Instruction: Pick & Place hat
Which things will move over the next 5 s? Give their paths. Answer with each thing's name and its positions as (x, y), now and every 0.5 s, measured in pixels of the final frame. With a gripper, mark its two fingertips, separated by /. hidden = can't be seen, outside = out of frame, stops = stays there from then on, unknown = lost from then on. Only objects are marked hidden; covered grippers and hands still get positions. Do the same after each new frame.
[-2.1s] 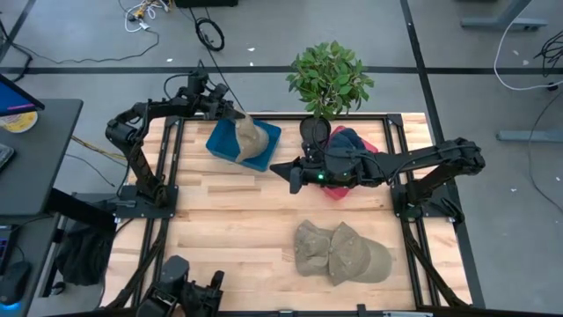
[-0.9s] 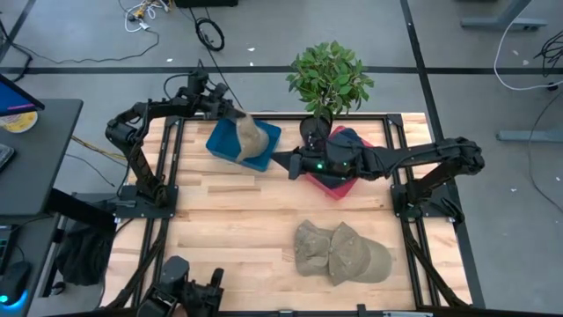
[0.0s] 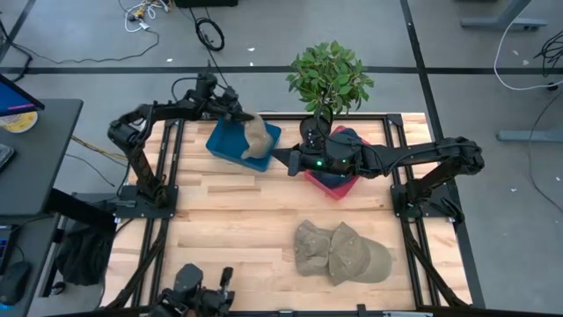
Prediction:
robot's left gripper: (254, 118)/(254, 118) (260, 124)/(260, 124) (259, 123)/(259, 123) (259, 123)/(259, 124) (252, 117)/(253, 117) (248, 116)/(250, 111) (243, 120)/(246, 117) (235, 114)/(237, 115) (238, 107)/(241, 108) (231, 125)/(234, 126) (234, 144)/(234, 144)
robot's right gripper: (270, 151)/(270, 151) (269, 153)/(270, 152) (269, 153)/(270, 152) (269, 153)/(270, 152) (269, 156)/(270, 155) (269, 156)/(270, 155) (269, 158)/(270, 157) (269, 159)/(269, 159) stops

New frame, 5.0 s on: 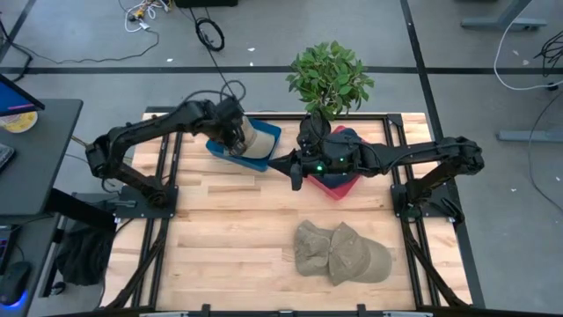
beige baseball cap: (358, 256) (358, 256) (358, 256) (358, 256) (358, 256) (358, 256) (358, 256) (358, 256) (357, 256) (350, 256) (343, 255)
robot's left gripper: (234, 144)/(234, 144) (232, 147)/(232, 147) (234, 131)/(234, 131) (237, 136)/(237, 136) (252, 166)/(252, 166) (262, 185)/(262, 185) (262, 200)/(262, 200) (274, 213)/(274, 213) (273, 232)/(273, 232) stops
robot's right gripper: (268, 163)/(268, 162) (268, 165)/(268, 164) (268, 164)/(268, 163) (268, 163)/(268, 163) (296, 189)/(297, 188) (373, 234)/(376, 233) (378, 276)/(393, 274) (387, 266)/(399, 263) (381, 270)/(391, 266) (366, 271)/(377, 268) (368, 273)/(378, 269)

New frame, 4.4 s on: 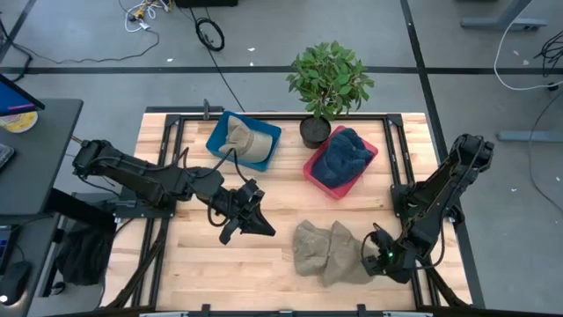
beige baseball cap: (351, 256) (345, 255) (338, 255) (331, 262) (325, 270) (325, 270) (325, 270) (325, 270) (323, 270) (317, 271) (315, 271)
beige baseball cap: (321, 250) (315, 249) (310, 248) (299, 253) (287, 259) (287, 259) (287, 259) (287, 259) (286, 259) (281, 257) (281, 256)
robot's right gripper: (370, 271)/(381, 267) (368, 272)/(378, 269) (358, 267)/(367, 264) (350, 267)/(356, 266) (353, 263)/(353, 263) (356, 266)/(357, 265) (346, 261)/(354, 258) (344, 260)/(350, 258) (343, 262)/(346, 261) (340, 267)/(340, 267) (343, 268)/(343, 268)

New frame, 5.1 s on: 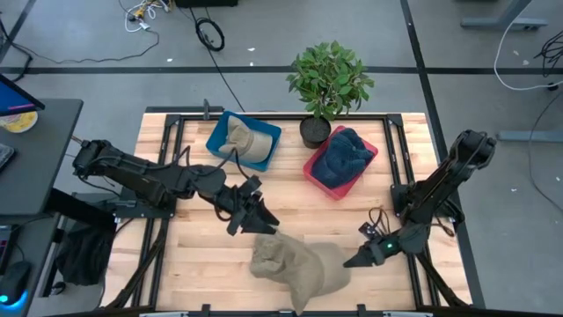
beige baseball cap: (315, 270) (316, 247) (318, 223) (316, 206) (309, 199) (304, 192) (301, 190) (299, 191) (297, 194) (292, 191) (279, 162)
robot's left gripper: (278, 225)/(275, 233) (276, 227)/(273, 236) (285, 204)/(283, 209) (288, 188)/(285, 192) (290, 182)/(287, 184) (289, 182)/(282, 185) (288, 184)/(282, 187) (286, 187)/(286, 187) (283, 189)/(283, 190) (280, 177)/(280, 177) (273, 153)/(273, 153)
robot's right gripper: (344, 267)/(344, 267) (350, 244)/(350, 244) (352, 230)/(352, 230) (353, 222)/(353, 222) (346, 214)/(346, 214) (336, 207)/(336, 207) (333, 202)/(333, 202) (333, 202)/(333, 202) (339, 211)/(332, 210) (349, 227)/(335, 226) (335, 228)/(329, 227)

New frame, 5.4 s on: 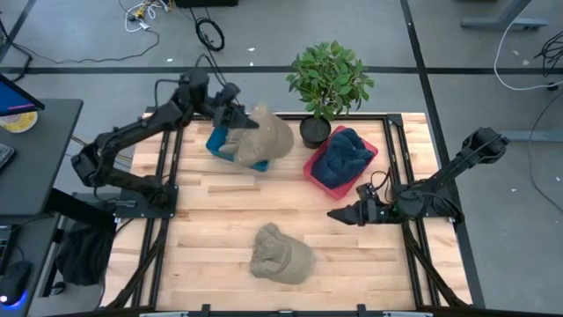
beige baseball cap: (260, 137) (244, 129) (245, 135) (248, 136) (247, 135) (247, 137) (242, 135) stops
robot's left gripper: (258, 127)/(258, 127) (239, 115)/(239, 115) (240, 121)/(240, 121) (248, 122)/(248, 122) (245, 116)/(245, 116) (238, 121)/(238, 121) (230, 116)/(231, 116) (227, 121)/(229, 123) (218, 117)/(227, 118) (231, 118)/(236, 119) (254, 160)/(257, 167)
robot's right gripper: (332, 213)/(328, 215) (328, 190)/(324, 193) (312, 182)/(311, 184) (305, 183)/(305, 186) (304, 184)/(305, 186) (304, 182)/(304, 185) (304, 182)/(304, 185) (304, 182)/(304, 185) (304, 184)/(304, 187) (303, 186)/(304, 189) (310, 220)/(313, 223)

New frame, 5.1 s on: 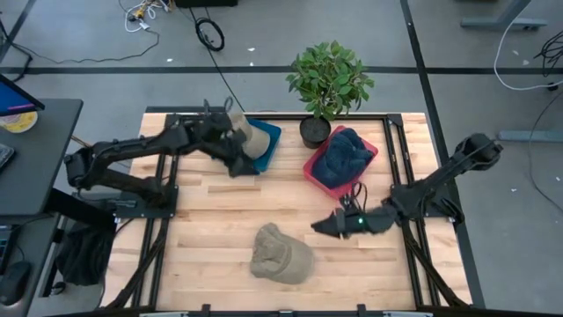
beige baseball cap: (281, 255) (281, 255) (281, 255) (277, 253) (272, 253) (273, 250) (276, 230) (278, 209) (279, 194) (277, 191) (275, 187)
robot's left gripper: (255, 164)/(258, 173) (259, 181)/(263, 192) (266, 193)/(269, 202) (268, 197)/(271, 207) (267, 200)/(270, 212) (264, 204)/(264, 216) (251, 180)/(249, 191) (250, 170)/(248, 178) (253, 175)/(247, 184) (258, 181)/(253, 190) (256, 185)/(256, 186)
robot's right gripper: (311, 225)/(314, 229) (306, 263)/(312, 268) (306, 262)/(313, 267) (300, 252)/(306, 255) (297, 250)/(298, 250) (299, 248)/(299, 248) (314, 223)/(314, 223) (323, 209)/(323, 208) (318, 204)/(317, 203) (314, 196)/(314, 196) (312, 194)/(312, 194)

